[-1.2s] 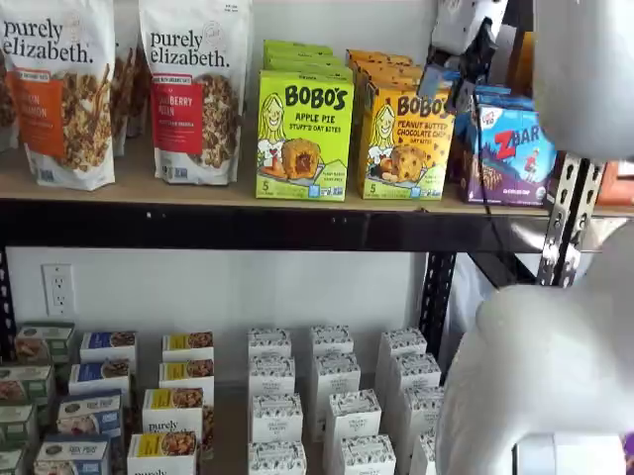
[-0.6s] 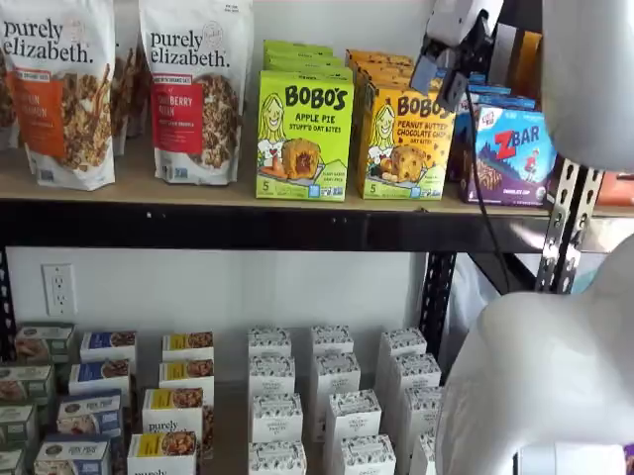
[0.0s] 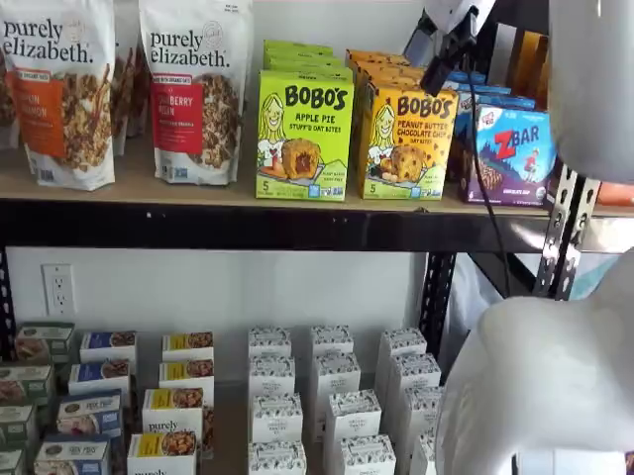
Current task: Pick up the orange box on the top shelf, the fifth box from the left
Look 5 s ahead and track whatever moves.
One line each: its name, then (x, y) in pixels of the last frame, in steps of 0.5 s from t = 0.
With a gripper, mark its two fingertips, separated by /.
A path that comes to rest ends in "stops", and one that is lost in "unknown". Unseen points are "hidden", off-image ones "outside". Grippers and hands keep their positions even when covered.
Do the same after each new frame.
robot gripper: (409, 63)/(429, 93) (417, 54)/(436, 86) (412, 59)/(431, 87) (408, 67)/(427, 94) (407, 74)/(425, 102) (406, 80)/(423, 110) (405, 87)/(422, 119) (405, 93)/(422, 126) (408, 95)/(426, 128) (413, 97)/(430, 131) (414, 98)/(430, 132)

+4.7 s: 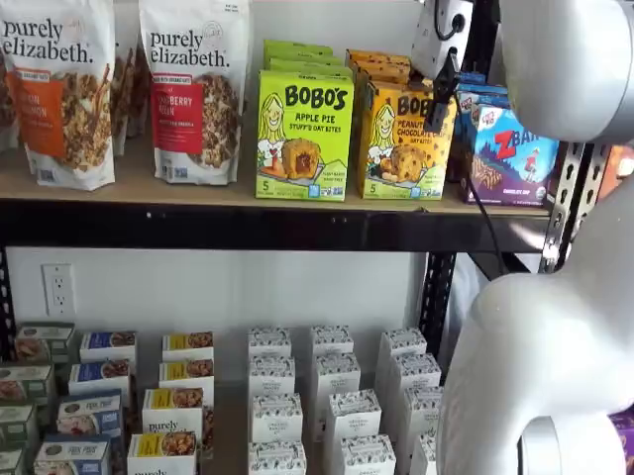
orange Bobo's peanut butter chocolate chip box: (407, 142) (407, 142) (407, 141) (408, 141) (408, 141) (409, 141) (410, 140) (412, 134) (423, 134) (449, 149) (467, 164)
robot gripper: (415, 98)/(432, 132) (414, 99)/(430, 131) (416, 105)/(428, 129) (418, 109)/(426, 128) (420, 113)/(424, 127) (421, 116)/(425, 127) (421, 116)/(425, 125) (424, 110)/(428, 119) (435, 109)/(439, 119) (462, 123)/(467, 133) (480, 137)/(486, 147)

